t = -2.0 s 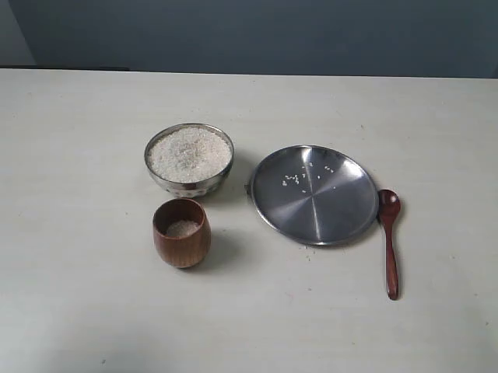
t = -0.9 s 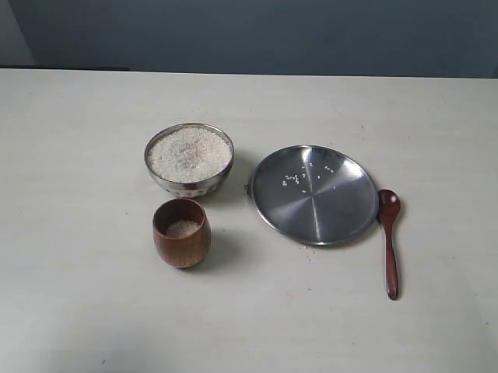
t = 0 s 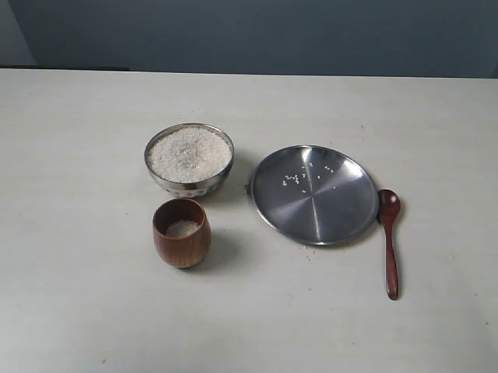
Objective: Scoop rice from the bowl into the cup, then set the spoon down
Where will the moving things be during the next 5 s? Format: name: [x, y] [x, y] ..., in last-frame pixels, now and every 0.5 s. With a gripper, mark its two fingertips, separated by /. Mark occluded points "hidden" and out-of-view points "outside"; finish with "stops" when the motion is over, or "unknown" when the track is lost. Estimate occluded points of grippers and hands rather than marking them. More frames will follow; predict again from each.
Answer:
robot's right gripper: outside outside outside outside outside outside outside outside outside [460, 190]/[460, 190] [416, 241]/[416, 241]

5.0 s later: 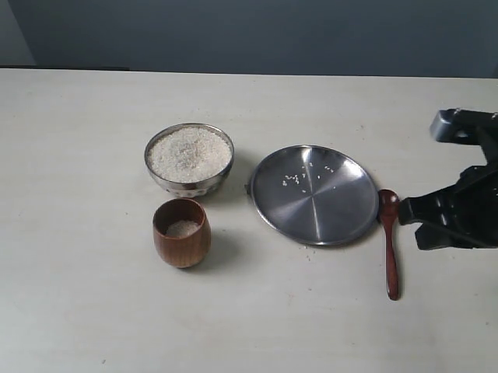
dark red wooden spoon: [390, 242] [390, 242] [390, 242] [395, 244] [402, 245] [408, 247] [393, 200] [372, 142] hidden [218, 144] [322, 122]
robot's right gripper: [416, 241]/[416, 241] [398, 255]/[399, 255] [377, 272]/[405, 272] [383, 281]/[411, 278] [398, 278]/[426, 274] [406, 282]/[419, 280] [441, 243]/[455, 241] [401, 169]/[414, 161] [321, 125]/[327, 112] [269, 143]/[270, 130] [321, 128]/[333, 120]

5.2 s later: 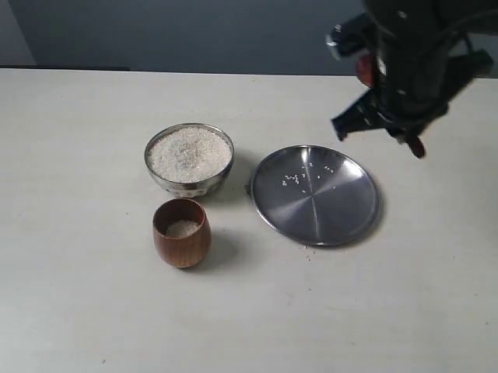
dark red wooden spoon: [391, 107] [421, 199] [416, 209] [415, 207] [415, 207] [415, 207] [415, 207] [415, 207] [415, 207] hidden hidden
robot's right gripper: [397, 141]/[411, 135] [422, 243]/[435, 243] [401, 230]/[431, 231] [422, 229]/[426, 229] [439, 231]/[439, 231] [419, 240]/[447, 241] [416, 238]/[444, 239] [418, 240]/[430, 241] [429, 208]/[443, 209] [392, 126]/[405, 118] [301, 119]/[305, 104]

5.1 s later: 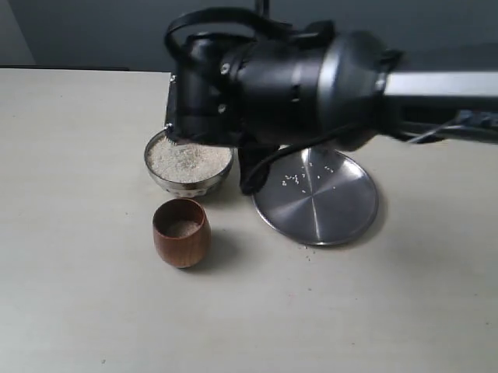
dark red wooden spoon: hidden hidden hidden hidden [212, 167] [212, 163] [208, 157] [215, 162] [230, 165] [227, 184] [227, 197]
robot's right gripper: [278, 124]/[280, 109] [248, 143]/[248, 129] [233, 171]/[235, 158] [234, 186]/[241, 174] [225, 192]/[234, 183] [223, 182]/[234, 174] [214, 175]/[226, 168] [224, 183]/[236, 177] [239, 186]/[252, 180] [251, 217]/[262, 207] [256, 236]/[265, 223]

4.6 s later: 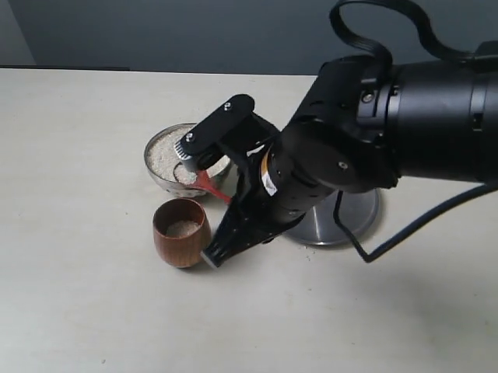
dark red wooden spoon: [220, 194] [229, 197] [226, 219] [229, 217] [232, 215] [232, 215] [232, 215] [231, 217] [232, 220] [233, 223] hidden
robot's right gripper: [244, 226]/[255, 215] [257, 232]/[266, 220] [257, 255]/[266, 240] [270, 246]/[277, 230] [272, 241]/[278, 224] [275, 234]/[279, 217] [276, 232]/[279, 215] [277, 226]/[279, 209] [280, 222]/[280, 205] [275, 222]/[275, 205] [274, 208]/[274, 191]

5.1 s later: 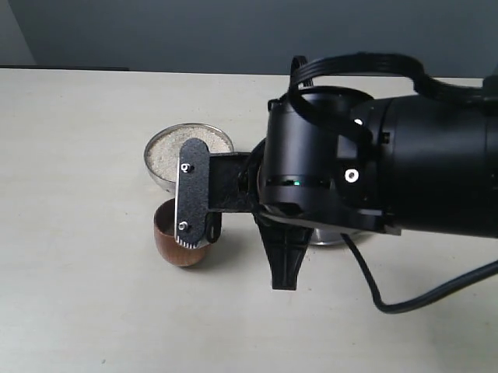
dark red wooden spoon: hidden hidden [302, 152] [303, 187] [308, 195] stops
robot's right gripper: [276, 209]/[276, 192] [273, 208]/[272, 191] [311, 187]/[323, 179] [309, 212]/[322, 208] [307, 227]/[319, 224] [310, 224]/[340, 217] [361, 146]/[379, 141] [473, 147]/[474, 146] outside outside outside

